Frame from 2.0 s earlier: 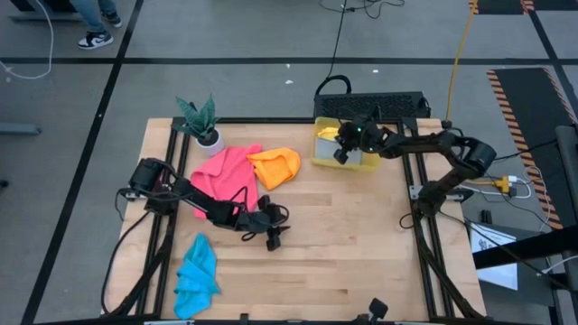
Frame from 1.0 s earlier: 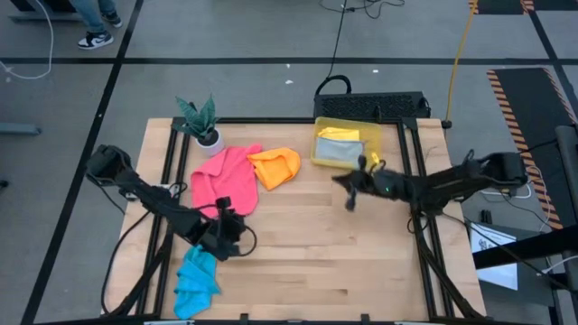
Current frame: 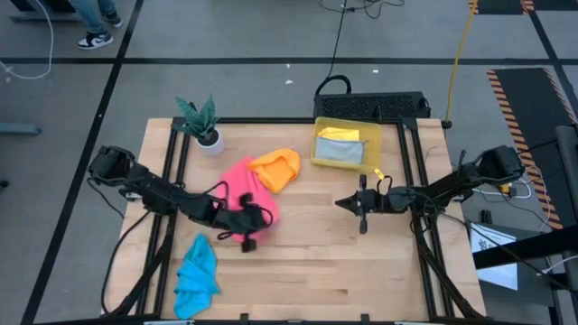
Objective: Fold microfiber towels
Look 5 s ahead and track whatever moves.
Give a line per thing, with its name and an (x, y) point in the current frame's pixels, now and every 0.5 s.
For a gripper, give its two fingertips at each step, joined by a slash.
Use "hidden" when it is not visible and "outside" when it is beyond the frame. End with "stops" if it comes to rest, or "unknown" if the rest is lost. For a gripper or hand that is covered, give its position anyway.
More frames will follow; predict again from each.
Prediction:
pink microfiber towel: (246, 199) (272, 224) (281, 226) (276, 235) (286, 252) (294, 243) (311, 229) (311, 230) (306, 234) (300, 237) (296, 240)
robot's left gripper: (264, 224)/(264, 224) (300, 234)/(300, 237) (283, 222)/(283, 231) (256, 234)/(258, 243) (261, 240)/(264, 248) (268, 222)/(271, 229) (288, 222)/(289, 230) (301, 243)/(301, 245) (281, 258)/(281, 259) (273, 263)/(273, 267) (264, 271)/(261, 285)
robot's right gripper: (335, 202)/(335, 202) (335, 203)/(335, 203) (331, 210)/(331, 210) (312, 228)/(312, 228) (316, 229)/(316, 229) (326, 215)/(326, 215) (325, 214)/(325, 214) (325, 225)/(325, 225) (326, 225)/(326, 225) (326, 221)/(326, 221) (331, 239)/(329, 229)

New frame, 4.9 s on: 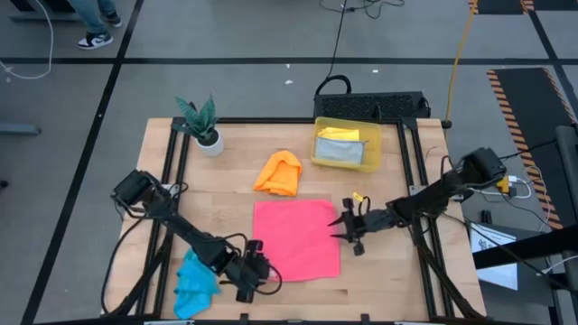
pink microfiber towel: (296, 240) (296, 240) (296, 240) (296, 240) (301, 247) (305, 254) (305, 249) (305, 244) (305, 239) (304, 235) (303, 234)
robot's left gripper: (268, 268)/(266, 283) (263, 274)/(262, 282) (266, 271)/(265, 277) (262, 270)/(262, 275) (262, 282)/(262, 283) (267, 274)/(266, 274) (271, 234)/(271, 234) (272, 229)/(272, 230) (271, 222)/(271, 222) stops
robot's right gripper: (329, 235)/(328, 226) (340, 263)/(336, 254) (339, 278)/(336, 272) (336, 271)/(336, 271) (345, 285)/(345, 285) (347, 288)/(347, 288) (340, 238)/(340, 238) (348, 249)/(348, 249) (344, 236)/(344, 236) (342, 224)/(342, 224) (340, 216)/(341, 213)

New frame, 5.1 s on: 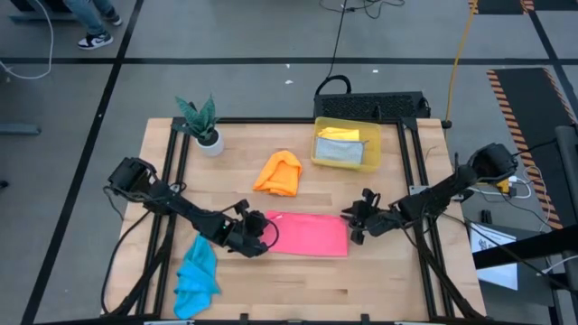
pink microfiber towel: (303, 234) (297, 233) (284, 227) (277, 225) (279, 225) (287, 230) (298, 240) (302, 242) (304, 240) (303, 242) (302, 237)
robot's left gripper: (268, 222)/(268, 223) (261, 213)/(262, 214) (246, 210)/(247, 210) (239, 209)/(240, 210) (210, 199)/(217, 206) (259, 235)/(262, 243) (252, 261)/(253, 269) (267, 247)/(269, 255) (264, 248)/(266, 256) (279, 238)/(281, 246) (266, 215)/(270, 221)
robot's right gripper: (340, 215)/(341, 211) (334, 238)/(334, 234) (331, 242)/(330, 237) (311, 232)/(311, 232) (313, 232)/(313, 232) (318, 230)/(318, 230) (332, 256)/(332, 256) (334, 241)/(334, 241) (344, 224)/(344, 224) (337, 233)/(337, 233) (344, 227)/(344, 227)

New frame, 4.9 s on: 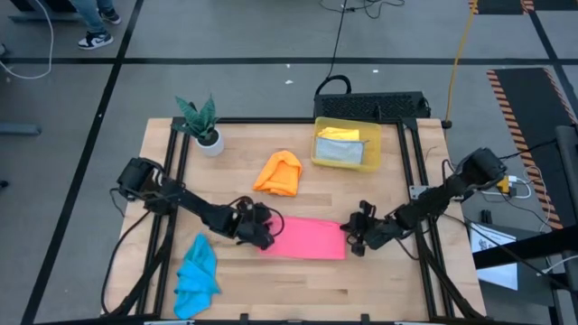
pink microfiber towel: (303, 237) (298, 236) (303, 237) (306, 238) (304, 237) (304, 237) (304, 240) (312, 246) (316, 248) (314, 243) (309, 237)
robot's left gripper: (267, 217)/(271, 224) (278, 217)/(281, 223) (271, 214)/(274, 220) (280, 215)/(283, 222) (267, 214)/(271, 220) (277, 209)/(280, 215) (273, 224)/(276, 230) (271, 196)/(275, 202) (285, 222)/(287, 230) (290, 196)/(294, 202) (292, 223)/(294, 231)
robot's right gripper: (342, 227)/(342, 227) (338, 232)/(338, 232) (339, 234)/(339, 234) (337, 233)/(337, 233) (344, 230)/(344, 230) (344, 242)/(344, 242) (339, 235)/(339, 235) (346, 254)/(346, 254) (347, 253)/(347, 253) (343, 252)/(343, 252) (341, 252)/(341, 252)

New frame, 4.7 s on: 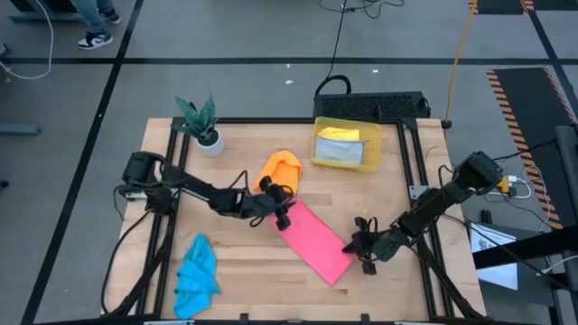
pink microfiber towel: (312, 241) (306, 234) (301, 230) (298, 230) (298, 230) (298, 229) (299, 229) stops
robot's left gripper: (293, 195)/(296, 202) (284, 225)/(286, 232) (269, 202)/(272, 209) (278, 206)/(281, 213) (279, 205)/(282, 212) (271, 207)/(274, 214) (277, 210)/(279, 217) stops
robot's right gripper: (343, 251)/(343, 251) (341, 257)/(341, 257) (344, 267)/(344, 266) (327, 269)/(324, 260) (319, 260)/(317, 251) (324, 256)/(322, 248) (332, 251)/(329, 243) (343, 235)/(342, 229) (342, 250)/(340, 243) (334, 247)/(331, 241) (343, 248)/(339, 243)

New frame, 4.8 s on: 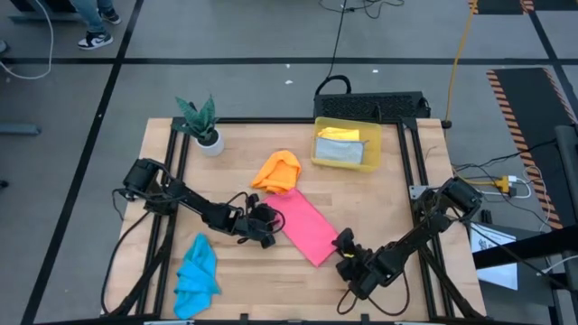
robot's left gripper: (275, 214)/(278, 220) (275, 214)/(278, 220) (276, 214)/(278, 220) (276, 214)/(278, 220) (276, 214)/(279, 221) (292, 217)/(294, 224) (313, 228)/(313, 235) (308, 229)/(308, 236) stops
robot's right gripper: (342, 242)/(339, 236) (342, 252)/(339, 247) (342, 245)/(339, 239) (339, 244)/(336, 239) (346, 253)/(342, 246) (342, 242)/(338, 234) (340, 239)/(337, 231) (338, 249)/(335, 240) (335, 250)/(331, 242) (340, 243)/(335, 236) (345, 245)/(339, 239)

